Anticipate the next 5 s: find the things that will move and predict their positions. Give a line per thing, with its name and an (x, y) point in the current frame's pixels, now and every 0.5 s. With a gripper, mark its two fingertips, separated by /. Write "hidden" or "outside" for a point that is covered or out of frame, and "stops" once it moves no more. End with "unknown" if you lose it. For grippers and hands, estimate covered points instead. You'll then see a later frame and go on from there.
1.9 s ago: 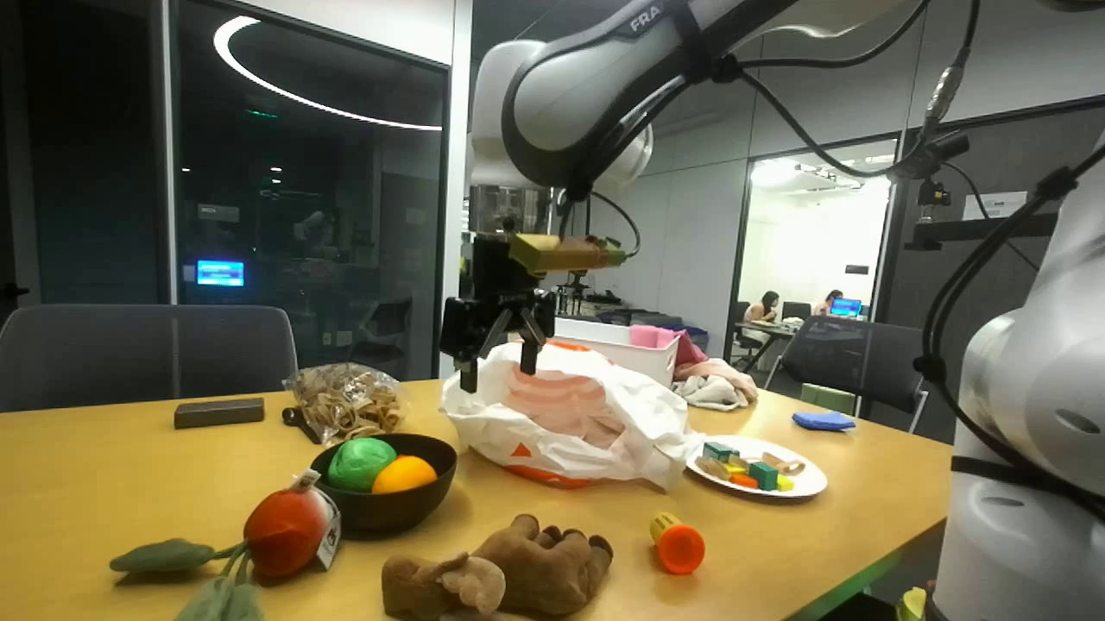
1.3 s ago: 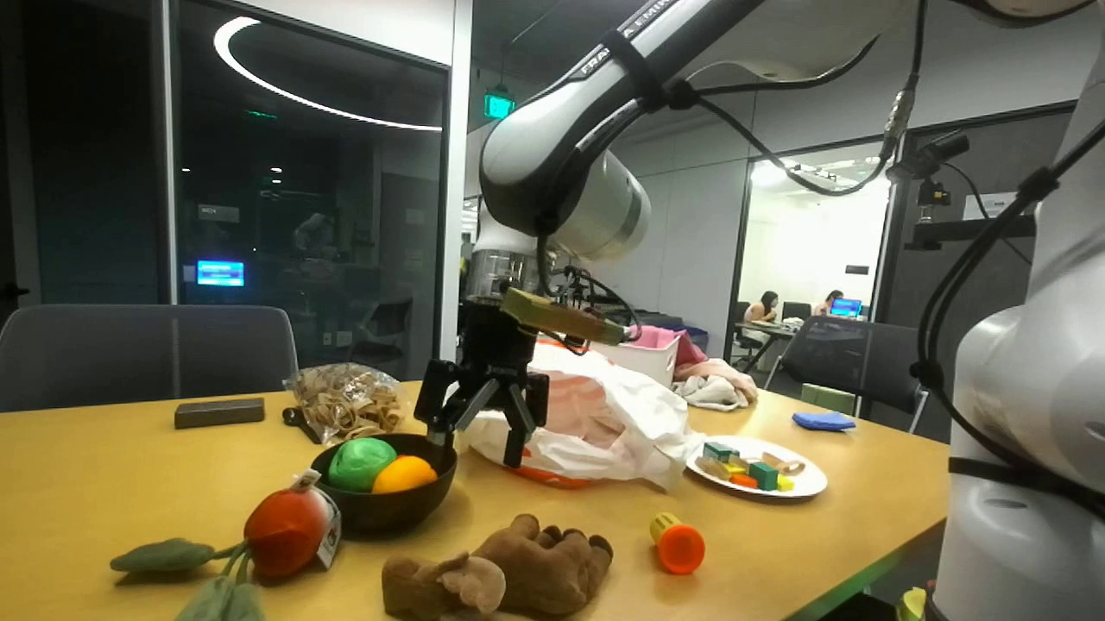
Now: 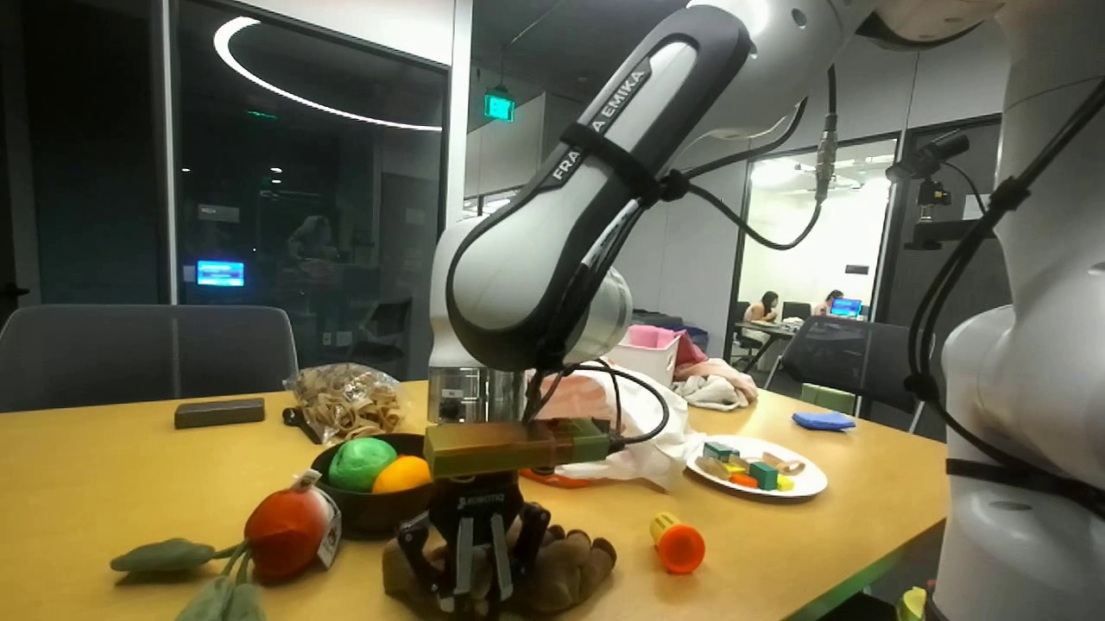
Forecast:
brown plush animal: (502, 571) (512, 565) (539, 530) (562, 460) (579, 377) (590, 299) (543, 307) (536, 343) (528, 371) (520, 399) (519, 418)
gripper: outside (492, 613)/(486, 616) (532, 561)/(526, 563) (619, 414)/(613, 417) (648, 297)/(644, 300) (620, 254)/(617, 256) (572, 262)/(569, 263) (565, 307)/(562, 308) (563, 332)/(559, 332) (512, 400)/(508, 401) (540, 402)/(536, 403)

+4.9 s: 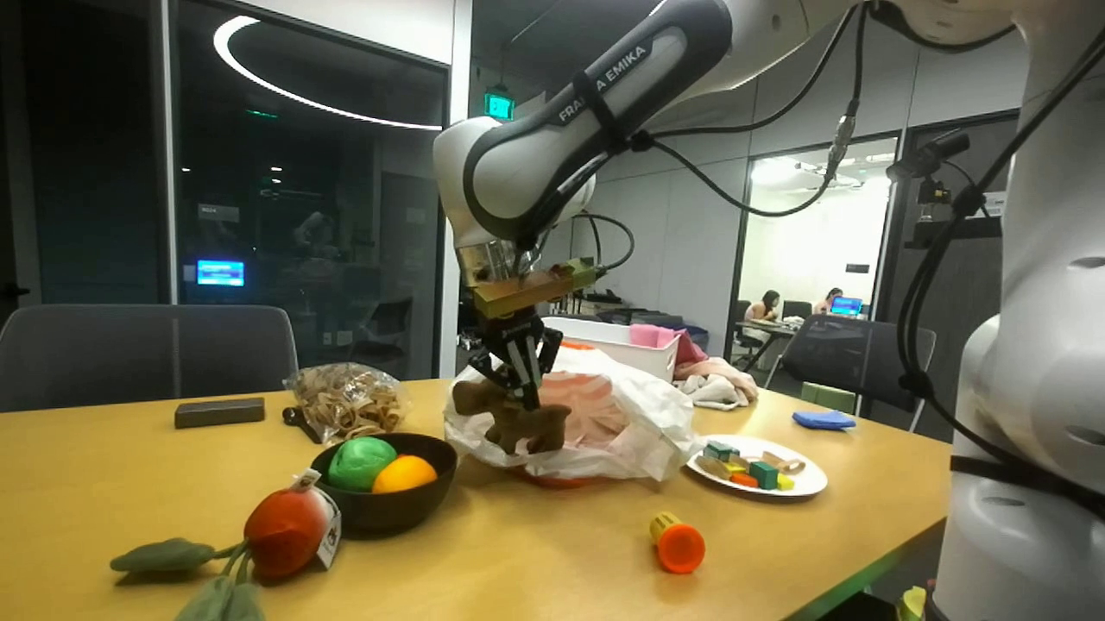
brown plush animal: (514, 419) (533, 416) (546, 412) (557, 409) (570, 410) (575, 409) (565, 410) (536, 406) (536, 401) (537, 401) (537, 412)
white and orange plastic bag: (570, 416) (574, 414) (578, 414) (583, 414) (586, 414) (587, 413) (570, 410) (539, 408) stops
gripper: (533, 405)/(529, 407) (560, 400)/(557, 401) (576, 391)/(573, 393) (579, 375)/(576, 377) (597, 384)/(594, 386) (599, 382)/(596, 384) (595, 396)/(584, 403) (577, 390)/(537, 403) (571, 358)/(515, 370) (496, 336)/(430, 348) (411, 352)/(341, 363)

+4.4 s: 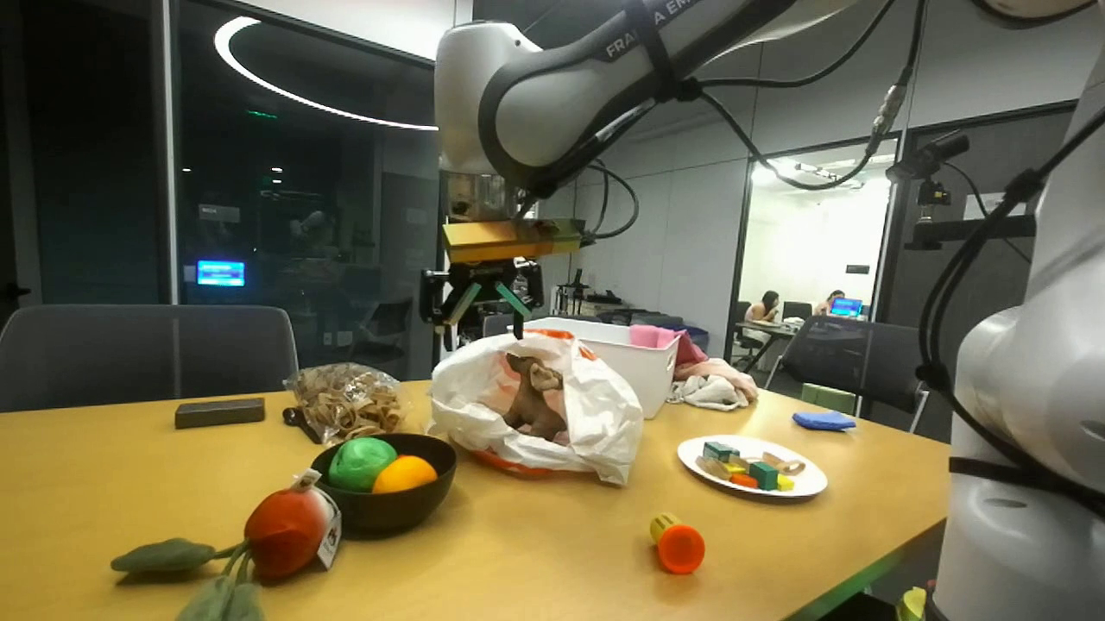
red plush radish with leaves: (252, 547) (252, 547) (252, 547) (252, 547) (252, 547) (254, 547) (253, 548) (242, 549) (222, 527) (208, 444) (307, 376)
gripper: (514, 335)/(450, 346) (427, 349)/(359, 361) (378, 356)/(307, 366) (369, 393)/(302, 413) (317, 442)/(247, 473) (310, 482)/(263, 526) (315, 492)/(292, 538) (292, 498)/(278, 522) (275, 497)/(271, 502) (255, 378)/(248, 381) (364, 330)/(357, 332)

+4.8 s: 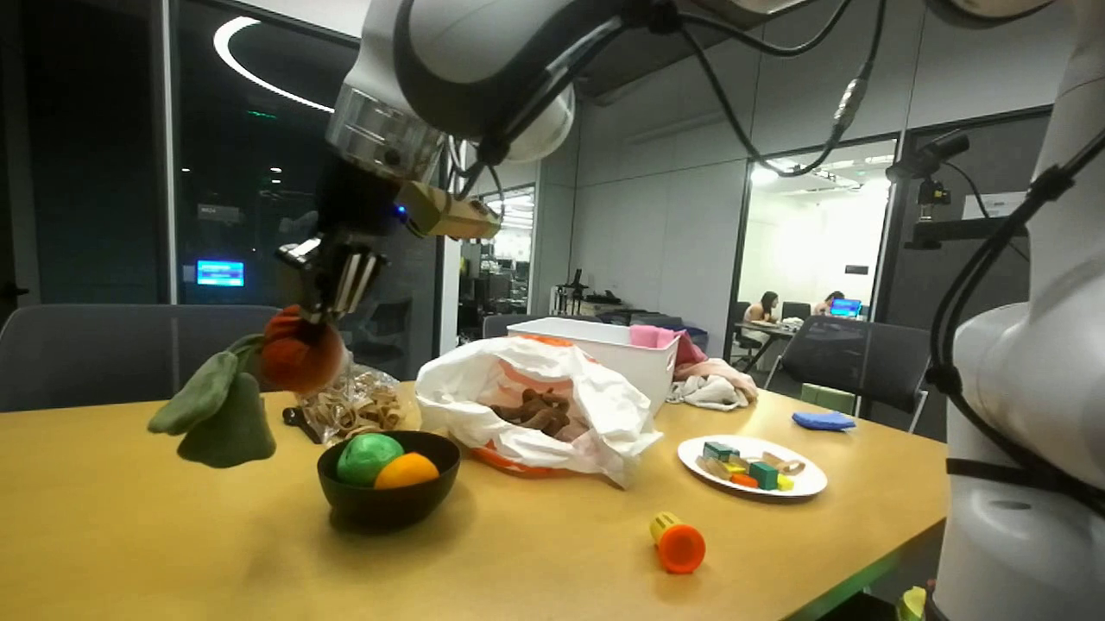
brown plush animal: (537, 412) (537, 412) (537, 413) (538, 415) (540, 415) (539, 413) (530, 415) (513, 414) stops
red plush radish with leaves: (256, 383) (384, 365) (495, 368) (542, 407) (554, 404) (554, 398) (546, 406) (522, 409) (531, 414) stops
white and orange plastic bag: (537, 409) (537, 409) (537, 409) (540, 409) (546, 408) (545, 408) (536, 408) (515, 405) stops
gripper: (317, 337)/(310, 339) (429, 327)/(422, 329) (532, 331)/(526, 333) (560, 392)/(554, 394) (579, 374)/(574, 376) (578, 369)/(573, 371) (574, 388)/(566, 390) (538, 391)/(500, 394) (517, 390)/(458, 388) (441, 399)/(371, 407) (405, 409)/(338, 423)

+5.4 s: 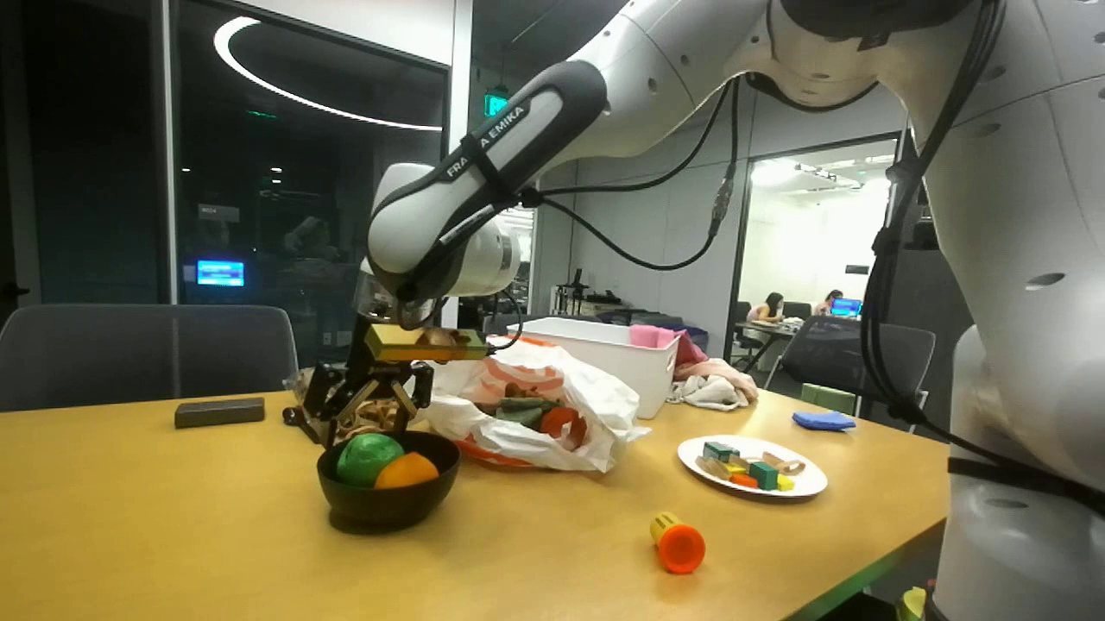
green toy fruit: (370, 462) (360, 468) (362, 451) (375, 397) (456, 345) (513, 348) (524, 367) (507, 369) (489, 381) (471, 405) (470, 407)
orange toy fruit: (408, 480) (410, 472) (403, 478) (387, 479) (368, 481) stops
gripper: (395, 434)/(330, 444) (380, 455)/(327, 464) (379, 443)/(327, 450) (391, 379)/(335, 384) (480, 316)/(431, 326) (535, 327)/(492, 340) (539, 353)/(501, 370) (519, 350)/(483, 369) (498, 356)/(465, 374) (487, 366)/(446, 386) (462, 378)/(414, 397)

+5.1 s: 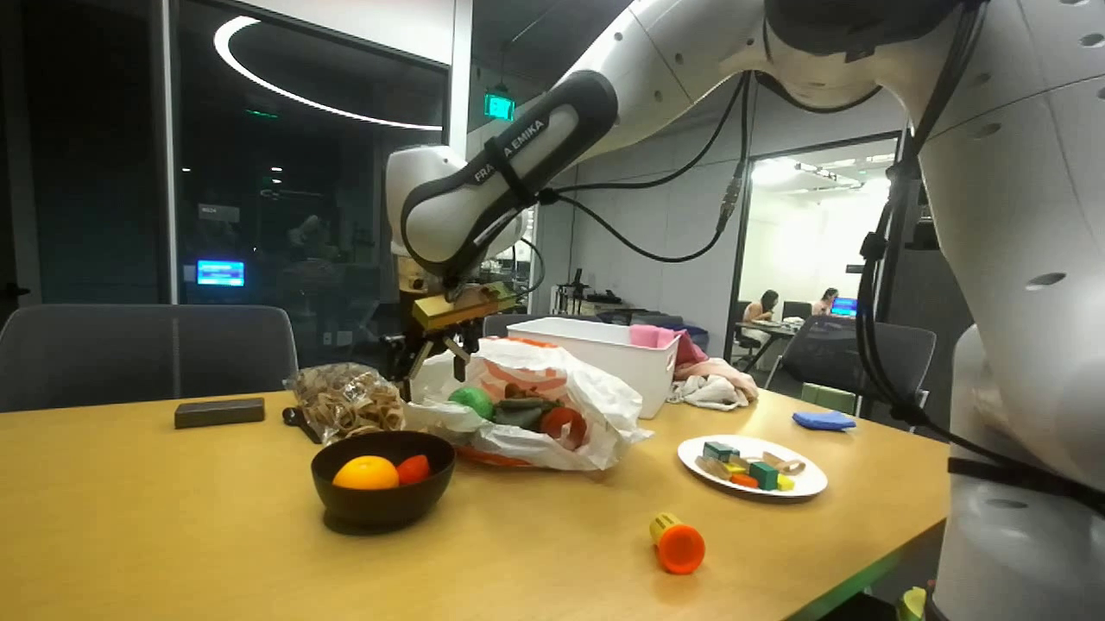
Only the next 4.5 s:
orange toy fruit: (368, 481) (370, 480) (373, 478) (370, 476) (370, 464) (392, 398) (432, 368) (479, 359) (527, 347) (492, 385)
gripper: (458, 379)/(408, 398) (412, 421)/(349, 441) (411, 461)/(348, 482) (397, 470)/(345, 485) (395, 463)/(342, 476) (417, 387)/(358, 397) (463, 356)/(403, 367) (520, 347)/(471, 360) (548, 338)/(510, 349) (504, 386)/(465, 397)

